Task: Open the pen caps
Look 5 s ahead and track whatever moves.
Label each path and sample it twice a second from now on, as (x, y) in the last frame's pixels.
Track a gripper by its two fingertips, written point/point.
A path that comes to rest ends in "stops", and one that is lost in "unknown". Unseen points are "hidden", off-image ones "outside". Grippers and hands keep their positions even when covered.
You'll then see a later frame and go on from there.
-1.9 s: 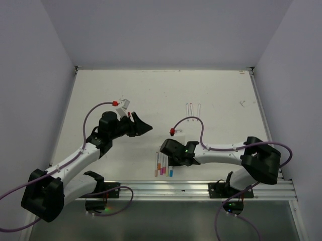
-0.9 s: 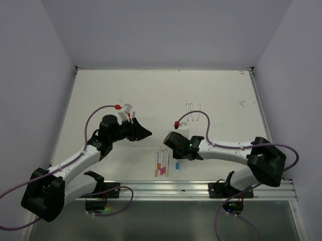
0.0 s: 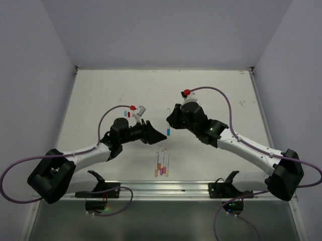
white pen with blue tip: (169, 122) (167, 121) (168, 120) (170, 119) (170, 118) (182, 105) (199, 95) (209, 111) (207, 113) (205, 113) (203, 112)
blue pen cap: (168, 132) hidden hidden hidden hidden hidden hidden hidden hidden hidden (136, 118)
robot's left gripper: (161, 135)/(166, 137) (168, 129)/(172, 131) (170, 130)/(171, 130) (172, 130)/(172, 130) (172, 129)/(172, 129) (171, 127)/(171, 127) (164, 126)/(164, 126) (146, 118)/(147, 118) (139, 117)/(140, 117) (133, 115)/(137, 115) (132, 113)/(138, 112)
robot's right gripper: (168, 119)/(169, 119) (166, 118)/(168, 118) (167, 117)/(168, 117) (164, 119)/(167, 119) (166, 119)/(167, 119) (168, 113)/(169, 113) (198, 93)/(199, 94) (207, 114)/(209, 114) (207, 117)/(208, 117) (203, 113)/(206, 114) (201, 112)/(205, 113)

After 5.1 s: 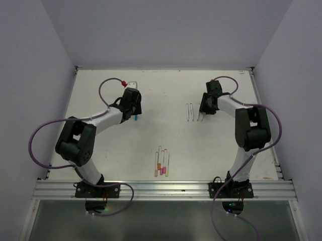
white pen with yellow tip: (168, 164) (168, 164) (168, 164) (168, 164) (168, 164) (170, 162) (174, 158) (177, 131) (172, 128) (169, 126) (170, 125)
pale yellow pen cap: (167, 173) (167, 173) (167, 173) (167, 173) (167, 173) (170, 171) (175, 167) (177, 142) hidden hidden hidden
robot's left gripper: (133, 110)/(139, 109) (133, 115)/(141, 114) (137, 123)/(144, 123) (137, 126)/(145, 126) (138, 126)/(145, 126) (138, 127)/(145, 127) (142, 126)/(149, 127) (159, 133)/(164, 135) (167, 136)/(171, 138) (172, 136)/(172, 136) (172, 135)/(172, 135)
robot's right gripper: (201, 111)/(206, 113) (187, 121)/(193, 121) (174, 160)/(180, 158) (166, 160)/(173, 159) (167, 161)/(172, 160) (166, 158)/(168, 158) (173, 153)/(175, 152) (175, 125)/(177, 125) (170, 121)/(172, 121) (168, 119)/(170, 119) (164, 122)/(168, 122)

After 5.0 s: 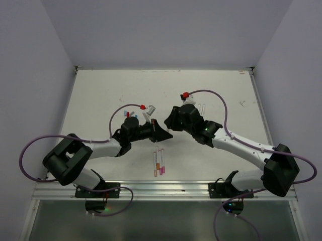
white pen with yellow tip: (170, 125) (170, 123) (169, 119) (168, 115) (177, 111) (196, 107) (209, 107) (212, 112) (211, 114) (210, 114) (208, 113)
robot's left gripper: (172, 135)/(172, 135) (172, 134)/(172, 134) (171, 127)/(171, 127) (170, 125)/(171, 125) (169, 138)/(170, 138) (167, 131)/(168, 131) (148, 122)/(149, 122) (143, 121)/(143, 121) (139, 118)/(140, 118) (137, 118)/(141, 118) (137, 116)/(141, 116)
robot's right gripper: (165, 122)/(168, 122) (166, 122)/(167, 122) (166, 115)/(167, 115) (165, 112)/(166, 112) (178, 96)/(179, 96) (195, 88)/(196, 88) (208, 113)/(210, 113) (211, 118)/(213, 118) (210, 117)/(211, 117) (208, 116)/(211, 116) (206, 113)/(209, 114)

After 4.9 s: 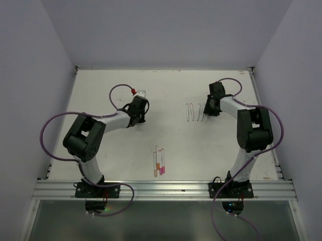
white pen with pink tip: (163, 161) (163, 161) (163, 161) (163, 161) (163, 161) (163, 161) (165, 160) (181, 142) (176, 124) (174, 123) (173, 123)
pink pen cap: (164, 170) (164, 170) (164, 170) (164, 170) (164, 170) (164, 170) (166, 169) (180, 151) (176, 134) (174, 134) hidden
robot's left gripper: (137, 117)/(141, 117) (135, 112)/(141, 112) (134, 119)/(141, 119) (134, 122)/(142, 122) (134, 123)/(142, 123) (134, 123)/(142, 123) (134, 123)/(142, 123) (143, 123)/(150, 124) (165, 134)/(170, 137) (171, 134)/(174, 137) (174, 133)/(176, 134)
robot's right gripper: (206, 114)/(210, 114) (206, 111)/(210, 112) (182, 135)/(186, 135) (169, 155)/(173, 154) (163, 157)/(167, 156) (162, 158)/(165, 157) (163, 157)/(164, 157) (178, 141)/(180, 141) (175, 120)/(176, 120) (173, 120)/(174, 120) (171, 121)/(173, 121)

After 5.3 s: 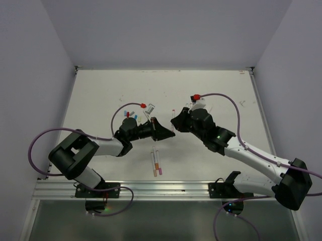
white pen with pink tip: (173, 123) (173, 124) (173, 123) (175, 120) (196, 101) (212, 106) (216, 115) stops
pink pen cap: hidden hidden hidden (172, 129) (169, 135) hidden hidden hidden hidden hidden hidden
robot's left gripper: (175, 134)/(175, 134) (173, 134)/(173, 134) (173, 134)/(174, 134) (174, 131)/(174, 131) (170, 135)/(170, 136) (165, 127)/(166, 127) (150, 122)/(150, 122) (146, 121)/(146, 122) (143, 120)/(145, 120) (141, 119)/(145, 119) (141, 115)/(147, 116)
robot's right gripper: (172, 120)/(173, 120) (169, 123)/(173, 124) (170, 124)/(170, 124) (171, 119)/(172, 119) (193, 99)/(194, 99) (208, 105)/(210, 106) (217, 120)/(218, 120) (215, 118)/(216, 119) (214, 116)/(215, 116) (211, 114)/(215, 116) (213, 111)/(216, 113)

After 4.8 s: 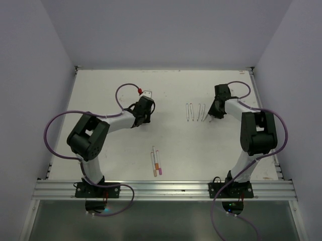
white pen with purple cap: (159, 163) (159, 163) (159, 163) (159, 163) (159, 163) (160, 162) (166, 156) (170, 145) (167, 136) (165, 131) (164, 131)
robot's left gripper: (141, 117)/(146, 117) (140, 112)/(147, 113) (135, 123)/(145, 124) (133, 126)/(148, 127) (132, 129)/(147, 130) (132, 129)/(147, 129) (134, 130)/(148, 131) (149, 136)/(157, 141) (160, 140)/(164, 147) (165, 139)/(168, 144) (167, 141)/(168, 142)
robot's right gripper: (211, 115)/(215, 116) (208, 111)/(212, 113) (176, 145)/(180, 144) (159, 155)/(163, 153) (157, 156)/(161, 155) (158, 157)/(161, 156) (162, 155)/(162, 155) (175, 127)/(175, 127) (168, 125)/(168, 125) (164, 125)/(164, 125) (164, 124)/(164, 124)

